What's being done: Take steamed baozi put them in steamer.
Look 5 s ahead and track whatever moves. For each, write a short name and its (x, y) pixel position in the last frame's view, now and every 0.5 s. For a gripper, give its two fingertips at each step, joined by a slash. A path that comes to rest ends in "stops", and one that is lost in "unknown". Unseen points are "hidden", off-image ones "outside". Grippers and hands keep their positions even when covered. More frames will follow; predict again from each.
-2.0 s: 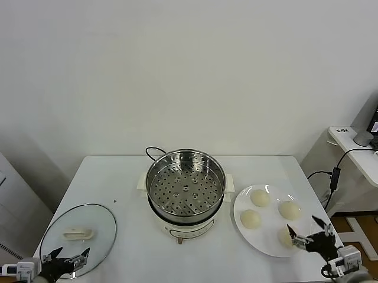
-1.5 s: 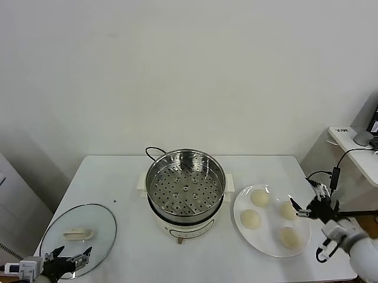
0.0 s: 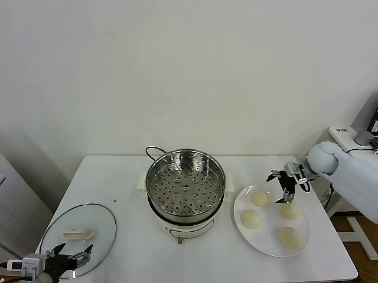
white baozi: (260, 198) (260, 198) (260, 198) (261, 196) (258, 175) (229, 150) (202, 151) (193, 159) (189, 167) (186, 172) (186, 172)
robot's left gripper: (77, 230)/(103, 232) (77, 231)/(103, 232) (78, 231)/(104, 232) (78, 231)/(104, 232) (80, 229)/(106, 231) (82, 228)/(107, 230) (83, 229)/(108, 231) (83, 229)/(109, 231) (83, 230)/(109, 232) (84, 229)/(110, 231) (86, 227)/(112, 229)
robot's right gripper: (268, 177)/(276, 197) (259, 182)/(267, 201) (260, 184)/(267, 200) (262, 183)/(269, 196) (252, 155)/(261, 168) (216, 138)/(229, 147) (192, 149)/(207, 153) (182, 163)/(197, 165) (182, 169)/(198, 170) (184, 159)/(206, 162) (218, 147)/(240, 157)

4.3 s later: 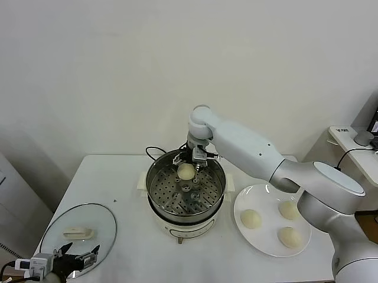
white baozi: (250, 219) (250, 219) (250, 219) (250, 219) (250, 219) (250, 219) (250, 219) (254, 195) (235, 170) (198, 166) (177, 175)
robot's left gripper: (84, 230)/(109, 232) (85, 229)/(111, 231) (88, 226)/(114, 229) (89, 226)/(114, 228) stops
robot's right gripper: (181, 166)/(202, 168) (202, 150)/(225, 156) (244, 152)/(261, 169) (255, 175)/(267, 195) (254, 195)/(263, 215) (251, 204)/(258, 221) (254, 207)/(258, 219) (257, 179)/(262, 191) (231, 155)/(234, 167) (194, 157)/(195, 169) (178, 170)/(178, 181)

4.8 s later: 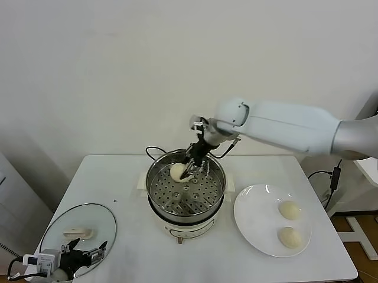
white baozi: (180, 172) (173, 179) (167, 185) stops
white baozi: (290, 237) (290, 237) (290, 237) (290, 237) (290, 237) (290, 237) (290, 237) (289, 232) (286, 221) (284, 209) (253, 177)
robot's right gripper: (182, 166)/(182, 177) (174, 174)/(174, 185) (173, 171)/(172, 189) (213, 155)/(217, 176) (274, 172)/(284, 195) (288, 196)/(302, 218) (289, 210)/(303, 233) (288, 218)/(302, 240) (289, 226)/(296, 239) (285, 209)/(292, 220) (245, 155)/(253, 166)

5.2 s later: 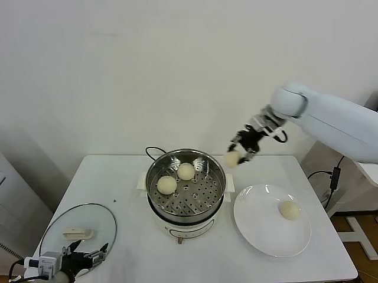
white baozi: (233, 159) (188, 173) (190, 201) (189, 207) stops
robot's right gripper: (221, 150)/(229, 160) (184, 174)/(196, 180) (186, 201)/(199, 202) (182, 208)/(201, 207) (186, 179)/(210, 184) (242, 147)/(260, 164) (282, 161)/(295, 181) (289, 181)/(301, 201) (287, 191)/(299, 211) (288, 196)/(298, 213) (290, 198)/(294, 206)

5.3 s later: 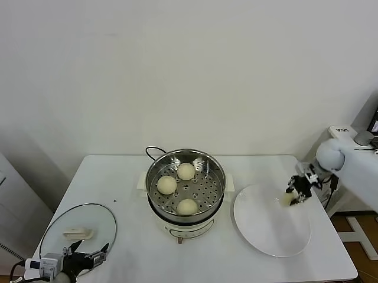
white baozi: (289, 199) (264, 172) (231, 159) (218, 172) (207, 183) (205, 187) stops
robot's left gripper: (93, 228)/(118, 230) (93, 226)/(119, 229) (95, 225)/(120, 228) (95, 225)/(120, 228) (94, 226)/(120, 229) (94, 227)/(119, 229) (92, 223)/(118, 225) (90, 212)/(116, 213) (88, 207)/(114, 208) (76, 201)/(103, 206) (63, 202)/(86, 213)
robot's right gripper: (288, 187)/(292, 195) (262, 163)/(265, 171) (231, 154)/(232, 162) (217, 166)/(217, 175) (212, 177)/(211, 185) (209, 173)/(209, 190) (214, 151)/(210, 170) (239, 118)/(226, 134) (279, 118)/(258, 126) (299, 159)/(277, 162) (297, 175)/(275, 177)

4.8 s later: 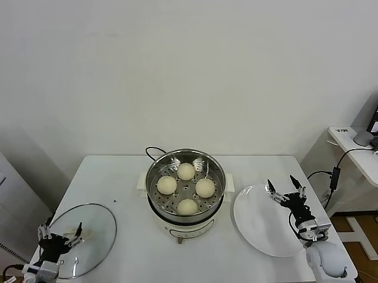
glass lid with cream handle: (78, 241) (78, 241) (78, 241) (78, 241) (78, 241) (73, 227) (71, 210) (87, 186) (118, 180) (146, 177) (169, 174)
robot's left gripper: (65, 200)/(91, 209) (65, 206)/(83, 219) (71, 209)/(81, 223) (80, 208)/(85, 221) (85, 202)/(89, 212) (84, 202)/(86, 206) (81, 179)/(82, 180) (96, 152)/(97, 153) (128, 147)/(128, 148) (160, 141)/(160, 142) (180, 143)/(180, 145)
robot's right gripper: (297, 171)/(275, 174) (297, 177)/(275, 180) (299, 179)/(277, 181) (300, 181)/(278, 183) (302, 182)/(280, 183) (300, 181)/(278, 183) (297, 178)/(275, 180) (292, 173)/(271, 176) (290, 171)/(269, 174) (289, 171)/(269, 175) (289, 174)/(268, 177)

